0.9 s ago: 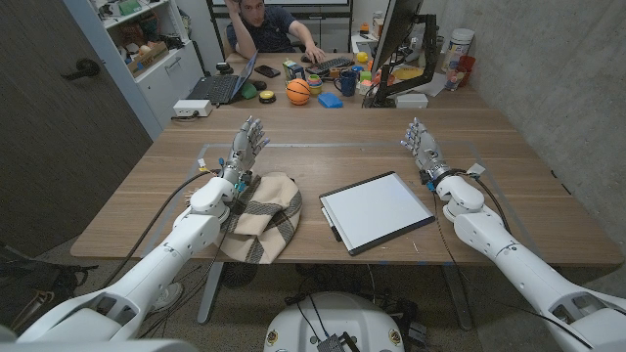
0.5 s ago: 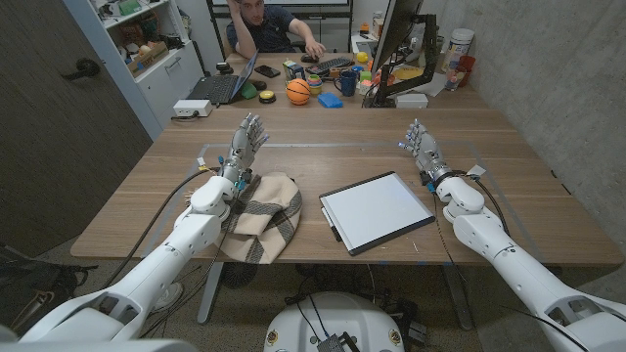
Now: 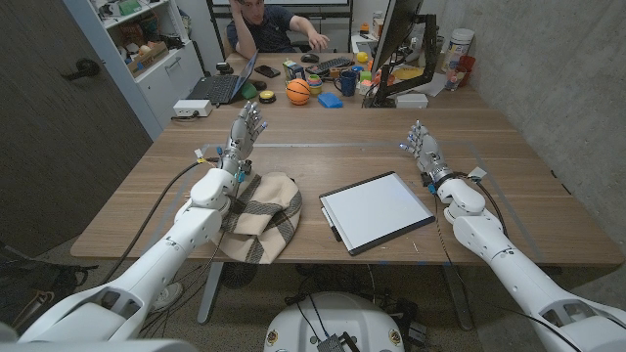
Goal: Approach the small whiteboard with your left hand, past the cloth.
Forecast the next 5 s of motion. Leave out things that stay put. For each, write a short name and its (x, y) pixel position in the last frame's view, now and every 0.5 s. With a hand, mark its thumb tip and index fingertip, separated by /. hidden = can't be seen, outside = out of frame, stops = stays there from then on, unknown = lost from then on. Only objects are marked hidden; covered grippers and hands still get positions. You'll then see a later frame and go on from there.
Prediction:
left robot hand: (266, 124)/(255, 104) (263, 110)/(254, 86) (264, 89)/(257, 63) (271, 67)/(267, 43) (288, 45)/(288, 28) (312, 46)/(311, 25) (334, 53)/(335, 28) (356, 68)/(361, 41) (372, 88)/(376, 62) (380, 106)/(390, 81) (384, 124)/(395, 100)

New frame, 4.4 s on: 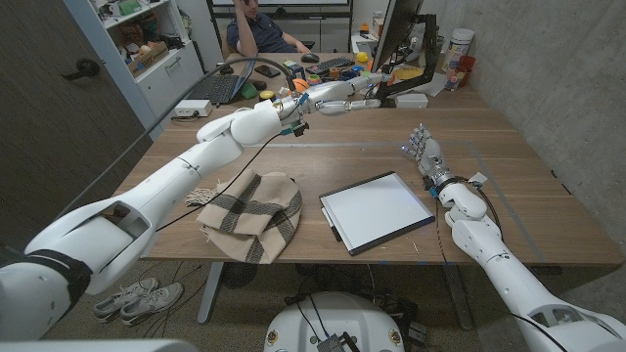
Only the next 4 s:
left robot hand: (379, 103)/(389, 77) (383, 121)/(394, 96) (387, 139)/(399, 116) (390, 156)/(404, 135) (389, 169)/(401, 148) (388, 182)/(398, 162) (387, 191)/(398, 173) (384, 198)/(398, 180) (382, 201)/(398, 183)

